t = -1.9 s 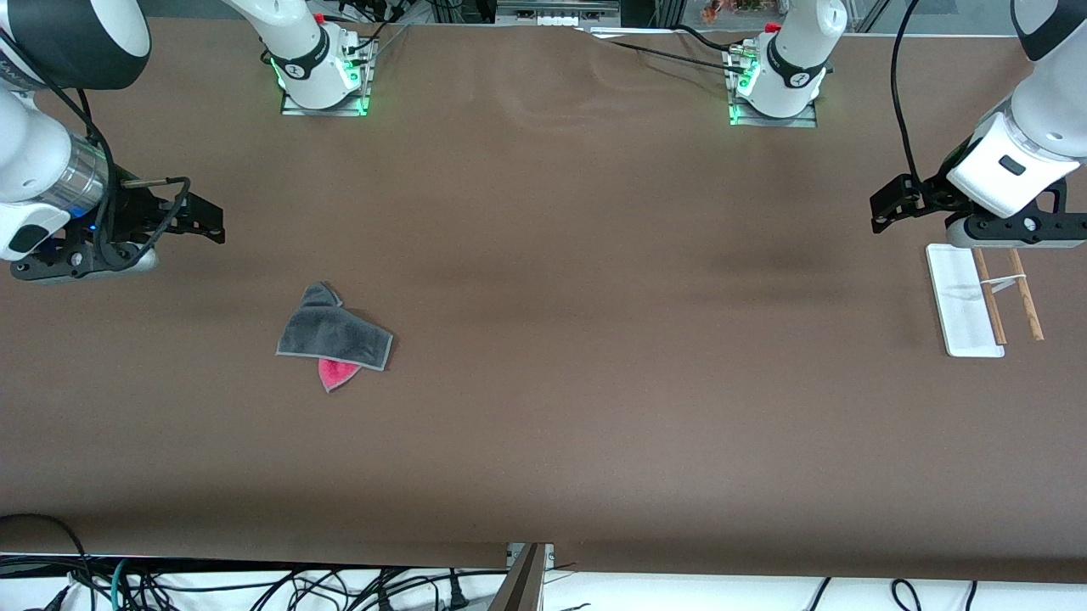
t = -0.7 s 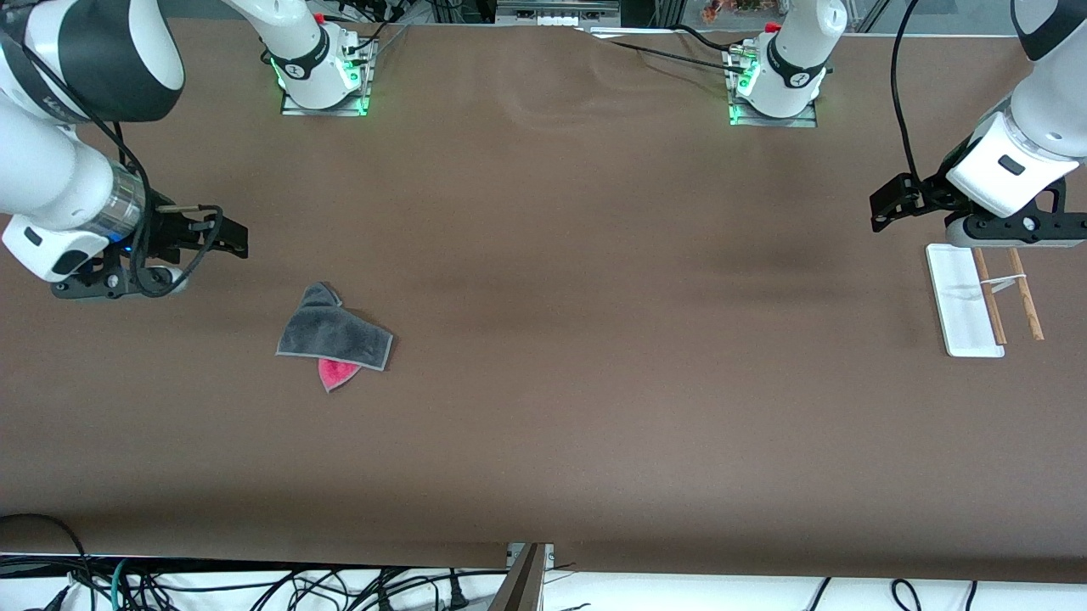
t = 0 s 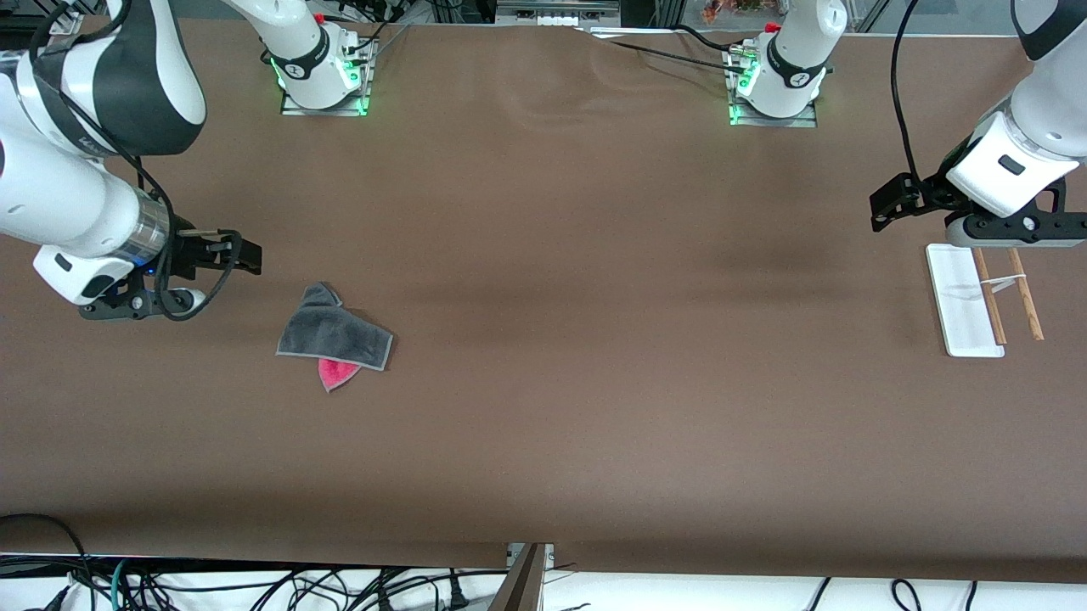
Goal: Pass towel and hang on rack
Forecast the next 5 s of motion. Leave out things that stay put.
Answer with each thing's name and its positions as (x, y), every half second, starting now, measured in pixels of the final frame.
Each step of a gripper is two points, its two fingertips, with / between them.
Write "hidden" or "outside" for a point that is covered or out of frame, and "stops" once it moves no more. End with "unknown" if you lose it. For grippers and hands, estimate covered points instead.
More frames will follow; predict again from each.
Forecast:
grey and pink towel: (335, 338) (335, 338) (335, 338) (335, 338) (335, 338) (335, 338) (335, 338) (341, 345) (399, 339) (481, 324) (561, 310)
robot's right gripper: (196, 274)/(256, 269) (240, 307)/(295, 307) (328, 353)/(375, 358) (355, 365)/(398, 370) (363, 365)/(395, 369) (372, 366)/(386, 368) (377, 367)/(379, 368) (379, 366)/(379, 366) (409, 343)/(410, 343) (479, 307)/(480, 307) (547, 281)/(548, 282)

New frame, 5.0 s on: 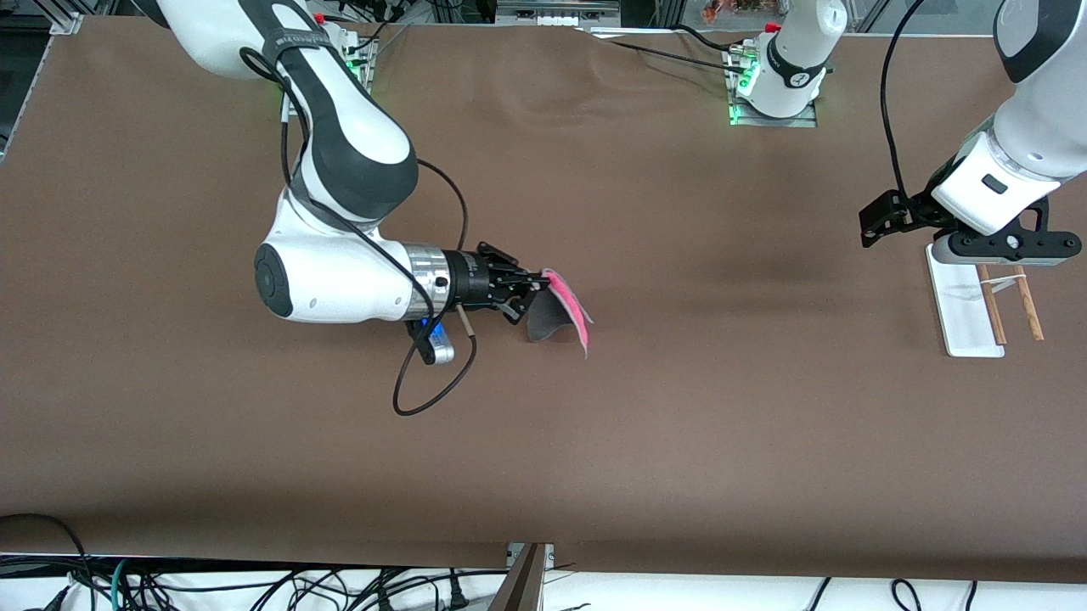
grey and pink towel: (560, 311) (598, 302) (641, 294) (658, 287) (663, 286) (664, 284) (664, 284) (660, 288) (658, 290) stops
robot's left gripper: (866, 240)/(932, 241) (864, 240)/(930, 242) (862, 247)/(928, 249) (860, 248)/(925, 249) (801, 237)/(855, 247) (725, 226)/(754, 267) (710, 269)/(714, 322) (693, 275)/(688, 329) (689, 261)/(680, 309) (686, 264)/(679, 306) (680, 278)/(677, 293)
robot's right gripper: (546, 282)/(546, 282) (611, 265)/(611, 266) (655, 253)/(655, 254) (683, 238)/(684, 239) (683, 239)/(683, 240) (683, 240)/(683, 241) (677, 246)/(677, 247) stops

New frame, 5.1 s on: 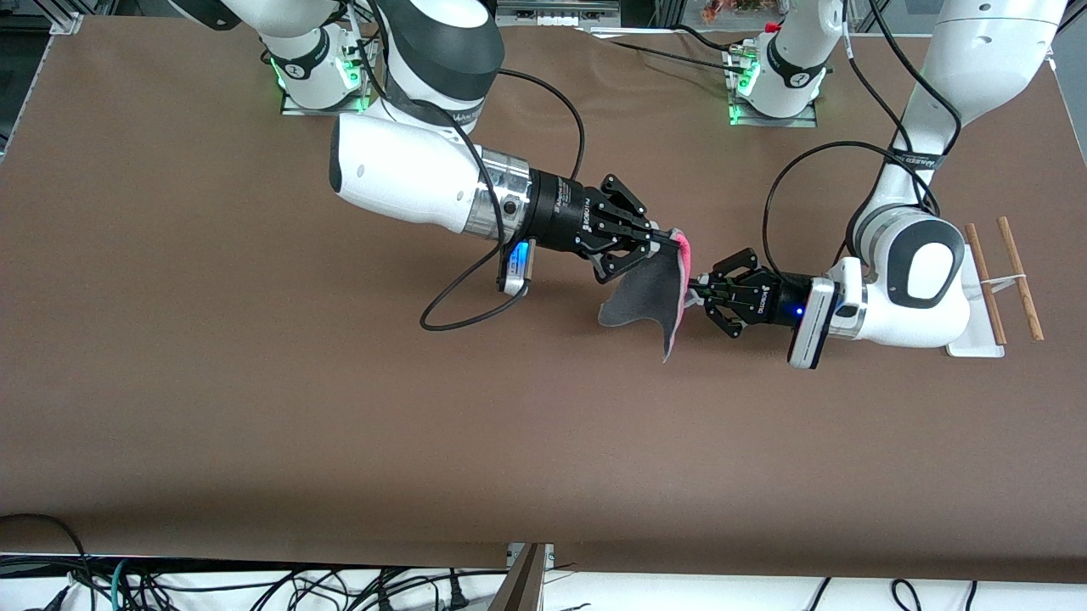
grey and pink towel: (652, 294) (645, 322) (678, 319) (761, 331) (893, 320) (985, 292) (997, 280) stops
robot's left gripper: (680, 281)/(678, 290) (681, 283)/(680, 284) (692, 284)/(692, 286) (805, 289)/(805, 290) (957, 286)/(958, 287) (1073, 245)/(1073, 245) outside (1083, 269)/(1084, 269) (1066, 272)/(1070, 275) (1069, 270)/outside outside
robot's right gripper: (677, 247)/(677, 248) (672, 235)/(673, 266) (636, 241)/(635, 308) (510, 271)/(520, 331) (371, 247)/(403, 278) (184, 231)/(237, 242) (141, 251)/(204, 255) (127, 253)/(195, 252) (138, 257)/(204, 254) (125, 260)/(190, 260) (124, 264)/(189, 265)

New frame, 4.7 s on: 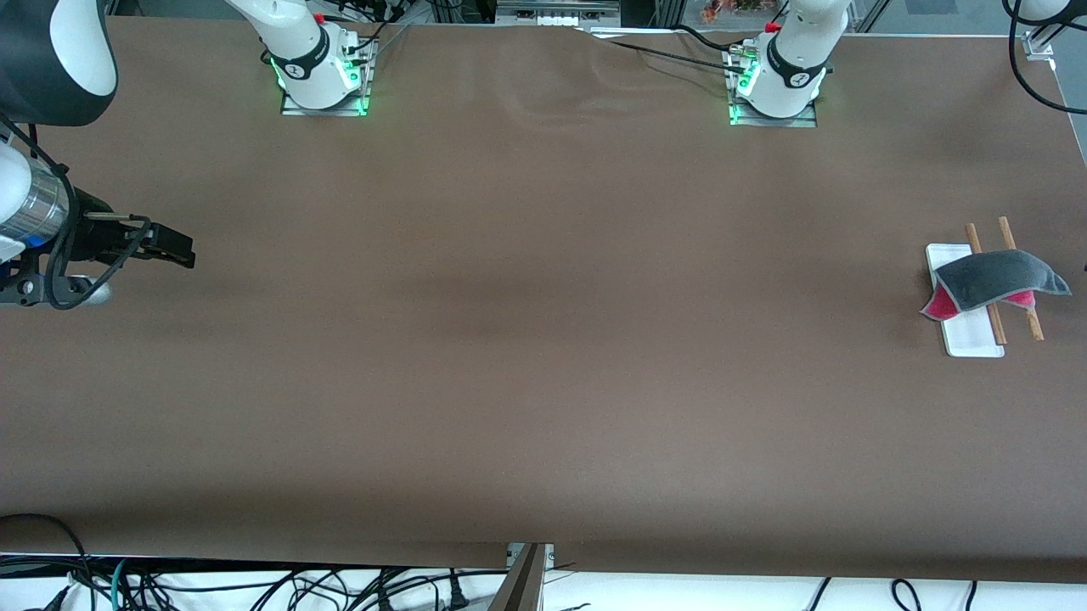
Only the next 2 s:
robot's left gripper: outside outside (1016, 280)/(1069, 310) (942, 262)/(1005, 272) (878, 202)/(948, 210)

